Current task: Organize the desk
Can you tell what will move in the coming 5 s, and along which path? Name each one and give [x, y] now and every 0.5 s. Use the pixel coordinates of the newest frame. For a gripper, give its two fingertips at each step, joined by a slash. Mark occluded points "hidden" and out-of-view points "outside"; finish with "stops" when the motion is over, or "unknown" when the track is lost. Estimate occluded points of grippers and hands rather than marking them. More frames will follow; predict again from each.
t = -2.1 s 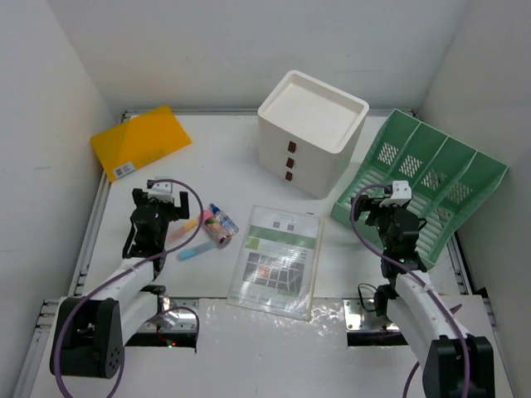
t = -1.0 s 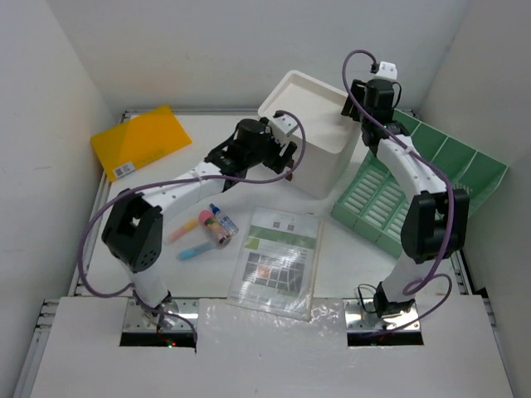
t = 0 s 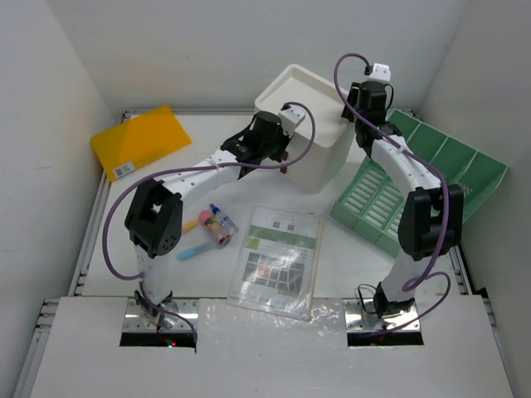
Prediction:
white top drawer: [304, 126] [304, 126] [304, 126] [304, 125] [304, 123] [304, 123] [304, 123] [302, 125] [291, 136] [279, 149] [279, 149]
robot's left gripper: [284, 146]/[285, 146] [260, 158]/[262, 161] [275, 141]/[292, 158] [281, 135]/[294, 146] [284, 138]/[291, 144] [283, 138]/[291, 144] [286, 137]/[287, 138] [283, 139]/[284, 140] [269, 152]/[270, 153] [245, 153]/[265, 177] [117, 136]/[151, 145]
robot's right gripper: [350, 104]/[362, 106] [351, 104]/[363, 107] [351, 104]/[362, 106] [349, 102]/[361, 105] [348, 98]/[359, 101] [347, 98]/[358, 100] [347, 97]/[359, 100] [348, 97]/[359, 100] [350, 99]/[360, 102] [349, 99]/[360, 101] [322, 98]/[348, 92]

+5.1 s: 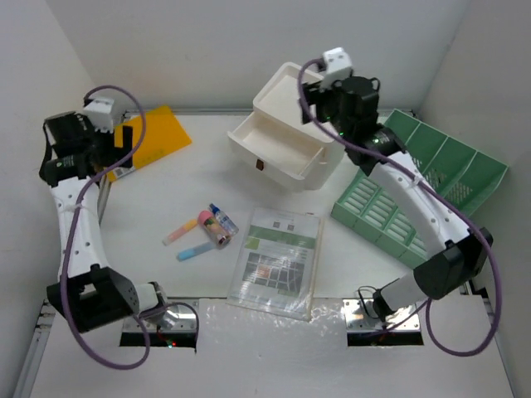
pink-capped tube: [214, 227] [214, 227] [214, 227] [213, 227] [213, 227] [207, 222] [221, 183] [272, 111] [278, 133] [275, 158] [275, 158]
robot's left gripper: [98, 147]/[134, 152] [98, 192]/[129, 190] [99, 193]/[130, 193] [99, 194]/[130, 194] [99, 194]/[130, 195] [100, 193]/[131, 195] [110, 200]/[139, 204] [115, 198]/[143, 203] [122, 194]/[149, 201] [187, 159]/[204, 174] [249, 160]/[266, 182]
robot's right gripper: [303, 99]/[328, 90] [208, 229]/[216, 213] [211, 234]/[218, 222] [208, 230]/[216, 219] [208, 232]/[216, 220] [210, 232]/[217, 221] [205, 174]/[212, 163] [265, 118]/[273, 107] [273, 135]/[291, 117] [305, 86]/[331, 76] [343, 82]/[370, 74]

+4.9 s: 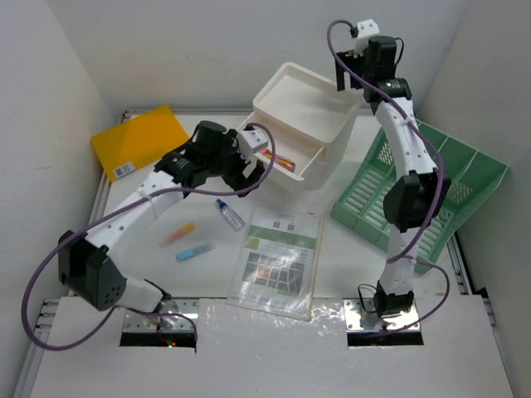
white top drawer: [279, 149] [279, 149] [285, 142] [298, 128] [304, 123] stops
white middle drawer: [302, 139] [302, 139] [303, 138] [303, 138] [303, 138] [303, 138] [303, 138] [303, 138] [303, 138] [296, 145] [281, 157]
pink-capped tube: [275, 158] [275, 158] [279, 150] [300, 135] hidden hidden hidden hidden hidden hidden hidden
robot's left gripper: [242, 161]/[258, 185] [250, 162]/[264, 176] [261, 162]/[264, 165] [280, 148]/[281, 149] [284, 143]/[297, 156] [284, 143]/[296, 155] [283, 143]/[291, 151] [281, 150]/[293, 161] [281, 148]/[288, 155] [282, 154]/[282, 155] [260, 168]/[261, 169]
robot's right gripper: [340, 76]/[369, 69] [332, 94]/[350, 84] [338, 93]/[344, 87] [337, 94]/[342, 88] stops

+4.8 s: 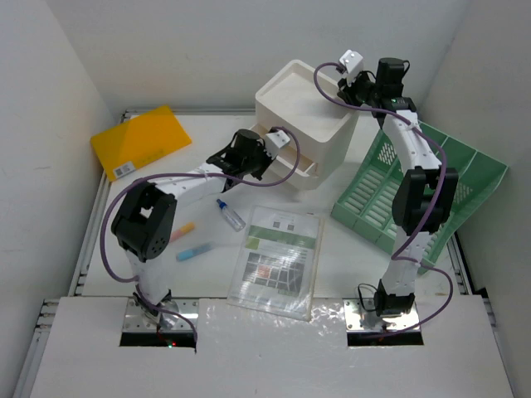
white middle drawer: [287, 152] [274, 163] stops
orange highlighter: [177, 235] [177, 235] [177, 235] [177, 235] [177, 235] [177, 235] [177, 235] [177, 235] [177, 235] [178, 235] [186, 202]
robot's left gripper: [268, 164]/[269, 165] [254, 176]/[255, 177] [237, 153]/[257, 176] [117, 137]/[152, 148] [94, 195]/[125, 198] [98, 199]/[128, 203] [99, 201]/[129, 206] [101, 202]/[131, 208] [171, 217]/[187, 238] [174, 224]/[189, 242] [183, 228]/[186, 231]
robot's right gripper: [338, 94]/[343, 89] [334, 97]/[338, 92] [330, 102]/[348, 87] [261, 129]/[277, 107] [212, 256]/[206, 235] [198, 255]/[197, 252] [204, 228]/[204, 224] [266, 151]/[269, 148] [256, 157]/[273, 135] [265, 158]/[284, 135] [273, 160]/[294, 138]

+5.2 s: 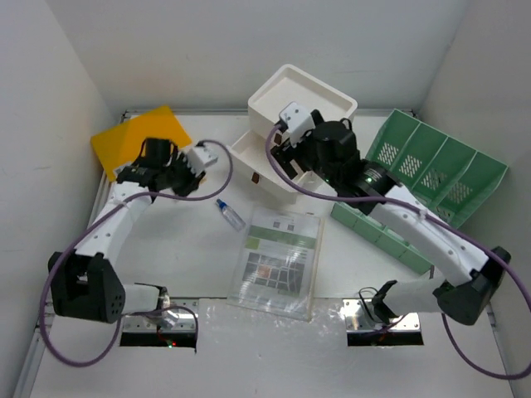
white drawer cabinet: [301, 129] [301, 129] [301, 129] [301, 129] [301, 129] [301, 129] [301, 129] [311, 126] [318, 123] [316, 123] [312, 125]
white top drawer: [299, 126] [299, 126] [299, 126] [299, 126] [299, 126] [299, 126] [299, 126] [309, 123] [316, 120] [314, 121] [311, 122]
white middle drawer: [274, 163] [274, 163] [274, 163] [274, 163] [274, 163] [274, 163] [276, 160] [298, 148] [308, 142] stops
white bottom drawer: [295, 158] [295, 158] [295, 158] [295, 158] [295, 158] [295, 158] [295, 158] [304, 155] [309, 152] [308, 152] [305, 154]
robot's left gripper: [196, 183]/[199, 188] [268, 160]/[268, 166] [277, 134]/[276, 163] [256, 125]/[271, 153] [232, 154]/[246, 176] [249, 175]/[258, 191] [259, 180]/[260, 181] [281, 164]/[282, 165] [283, 154]/[294, 166] [290, 150]/[304, 161] [282, 148]/[295, 163]
robot's right gripper: [282, 153]/[307, 131] [332, 156]/[365, 141] [332, 161]/[364, 146] [336, 103]/[368, 94] [328, 100]/[349, 89] [330, 102]/[337, 96] [333, 102]/[335, 99] [342, 100]/[344, 97] [350, 98]/[353, 95] [346, 96]/[348, 93] [344, 96]/[346, 93]

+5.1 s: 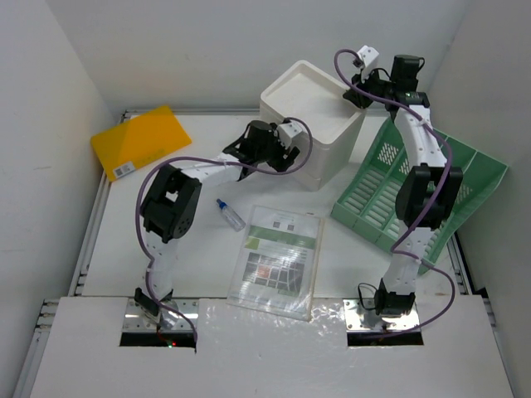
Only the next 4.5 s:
white bottom drawer: [304, 154] [304, 155] [304, 155] [304, 154] [300, 156] [292, 162] [279, 169] stops
robot's left gripper: [281, 148]/[294, 163] [269, 166]/[282, 182] [271, 166]/[283, 178] [277, 158]/[289, 170] [283, 161]/[286, 164] [279, 166]/[280, 166] [258, 175]/[264, 183] [237, 150]/[256, 172] [105, 125]/[140, 132] [103, 176]/[137, 178]
robot's right gripper: [343, 96]/[346, 93] [343, 97]/[345, 94] [342, 96]/[345, 94] [342, 95]/[345, 93] [343, 95]/[346, 92] [344, 94]/[347, 92] [339, 97]/[342, 94] [338, 101]/[360, 91] [256, 134]/[277, 113] [231, 231]/[239, 213]

